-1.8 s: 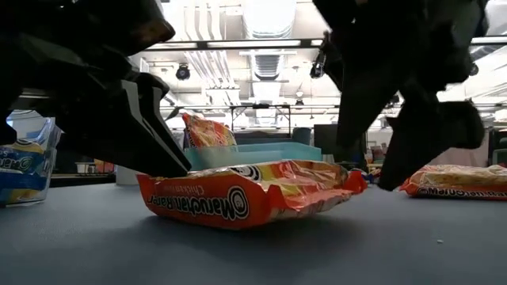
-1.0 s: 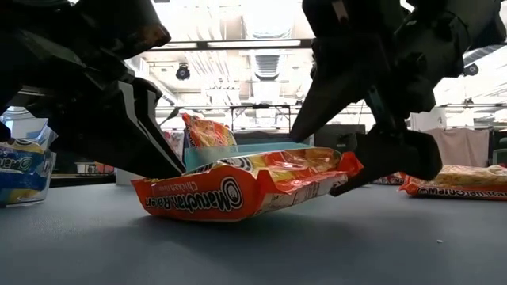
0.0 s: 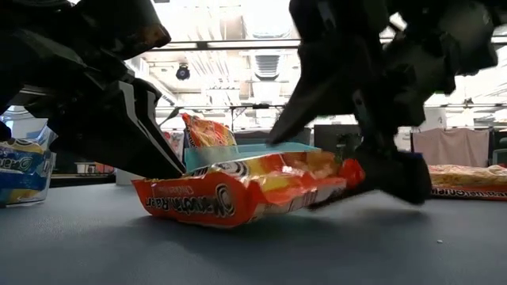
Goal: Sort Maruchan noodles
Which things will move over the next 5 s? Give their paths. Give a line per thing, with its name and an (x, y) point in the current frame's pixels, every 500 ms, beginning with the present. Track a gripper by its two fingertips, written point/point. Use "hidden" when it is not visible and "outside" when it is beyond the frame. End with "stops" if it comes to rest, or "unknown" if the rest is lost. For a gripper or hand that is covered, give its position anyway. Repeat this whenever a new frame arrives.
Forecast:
orange Maruchan ramen packet: (247, 188) (240, 180) (241, 179) (239, 173) (243, 157) (273, 82) (284, 113) (287, 117) (290, 121) (291, 120) (283, 93)
robot's left gripper: (170, 191)/(165, 197) (172, 184)/(167, 190) (174, 179)/(170, 186) (176, 131)/(172, 137) (165, 79)/(160, 80) outside outside (218, 50)/(216, 35) (266, 74)/(273, 51) (271, 90)/(276, 79) (270, 79)/(272, 76)
robot's right gripper: (269, 146)/(303, 200) (254, 145)/(281, 193) (258, 152)/(278, 188) (257, 145)/(273, 178) (258, 135)/(270, 161) (266, 42)/(269, 72) (278, 70)/(281, 92) (279, 73)/(279, 92) (282, 76)/(281, 93) (284, 79)/(282, 97) (302, 20)/(297, 55)

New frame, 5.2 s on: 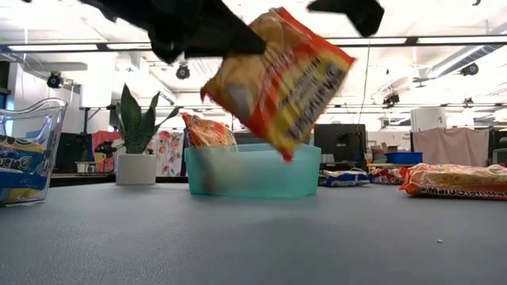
orange Maruchan ramen packet: (279, 81) (228, 72) (223, 109) (229, 124) (237, 134) (243, 141) stops
robot's left gripper: (260, 52)/(263, 49) (215, 46)/(220, 46) (213, 78)/(219, 77) (234, 97)/(240, 96) (237, 103)/(249, 103) (244, 99)/(259, 98) (235, 64)/(249, 63) (241, 70)/(251, 62) (240, 75)/(252, 65) (241, 84)/(261, 76) (245, 95)/(267, 92)
robot's right gripper: outside/(307, 10) outside/(321, 1) outside outside outside outside outside outside outside/(341, 1) stops

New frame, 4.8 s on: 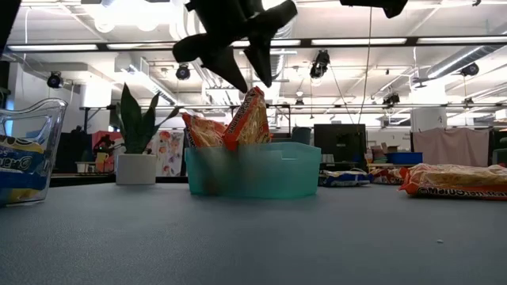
orange Maruchan ramen packet: (243, 140) (243, 141) (242, 142) (245, 108) (233, 74) (227, 61) (233, 57) (238, 52) (239, 71) (237, 106) (236, 136)
robot's left gripper: (246, 91)/(267, 86) (243, 105)/(267, 105) (245, 110)/(259, 110) (249, 93)/(253, 94) (233, 32)/(238, 32) (199, 1)/(202, 2) outside outside (228, 45)/(231, 44) (234, 80)/(238, 81) (232, 89)/(236, 89)

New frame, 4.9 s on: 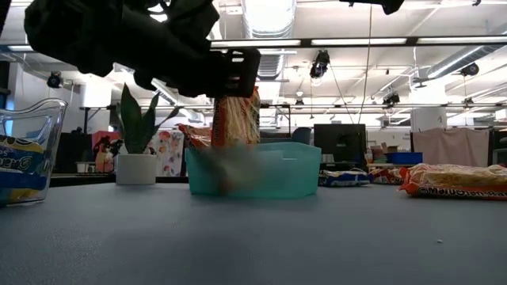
orange Maruchan ramen packet: (235, 133) (238, 146) (241, 159) (242, 162) (242, 162) (242, 162) (242, 162) (236, 162) stops
robot's left gripper: (230, 88)/(234, 89) (231, 93)/(238, 92) (217, 90)/(233, 89) (224, 25)/(236, 17) (188, 46)/(193, 39) (172, 50)/(175, 47) (173, 52)/(176, 52) (170, 54)/(175, 57) (176, 40)/(181, 41) (176, 37)/(179, 41) (172, 40)/(175, 46)
robot's right gripper: outside outside outside outside outside/(332, 14) (282, 46)/(283, 49) (277, 120)/(277, 120) (270, 165)/(270, 165) (268, 137)/(268, 137) (322, 107)/(322, 107) (344, 134)/(344, 134)

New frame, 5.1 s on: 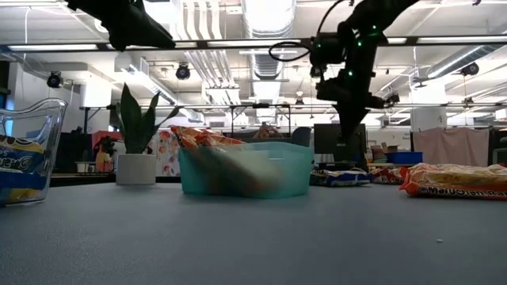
blue ramen packet: (345, 178) (345, 178) (345, 179) (345, 179) (345, 179) (344, 179) (344, 179) (344, 178) (349, 178) (358, 180) (365, 182)
robot's left gripper: (172, 40)/(175, 46) (172, 40)/(174, 46) (172, 40)/(174, 46) (172, 40)/(174, 46) (172, 40)/(175, 45) (172, 40)/(175, 45) (173, 39)/(176, 43) (173, 38)/(176, 43) (173, 38)/(176, 43) (173, 38)/(176, 43) (181, 33)/(183, 36)
robot's right gripper: (346, 136)/(347, 136) (350, 145)/(351, 144) (365, 168)/(363, 165) (352, 176)/(351, 173) (350, 176)/(349, 176) (347, 150)/(347, 150) (347, 144)/(347, 144) (338, 169)/(338, 169) (342, 177)/(342, 177) (347, 179)/(347, 179) (343, 169)/(343, 169)

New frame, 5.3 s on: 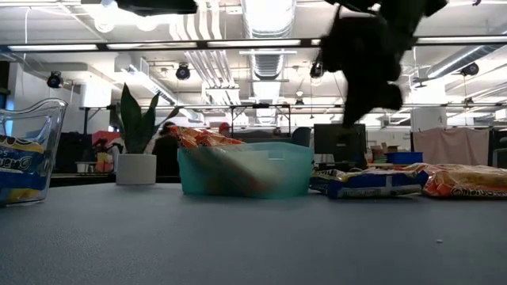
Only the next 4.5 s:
blue ramen packet: (368, 183) (368, 183) (337, 183) (342, 190) (342, 190) (342, 190) (342, 190) (345, 183) (345, 173) (339, 172)
robot's left gripper: (197, 10)/(195, 7) (229, 25)/(229, 18) (257, 58)/(258, 55) (303, 95)/(308, 95) (323, 135)/(333, 143) (327, 154)/(336, 162) (335, 178)/(347, 187) (328, 191)/(340, 199) (324, 198)/(336, 207) (309, 173)/(320, 182)
robot's right gripper: (342, 126)/(342, 126) (385, 164)/(385, 164) (372, 181)/(372, 181) (382, 144)/(382, 144) (366, 134)/(368, 139) (362, 155)/(369, 169) (362, 161)/(369, 179) (363, 159)/(366, 184) (348, 143)/(351, 172) (348, 152)/(350, 164)

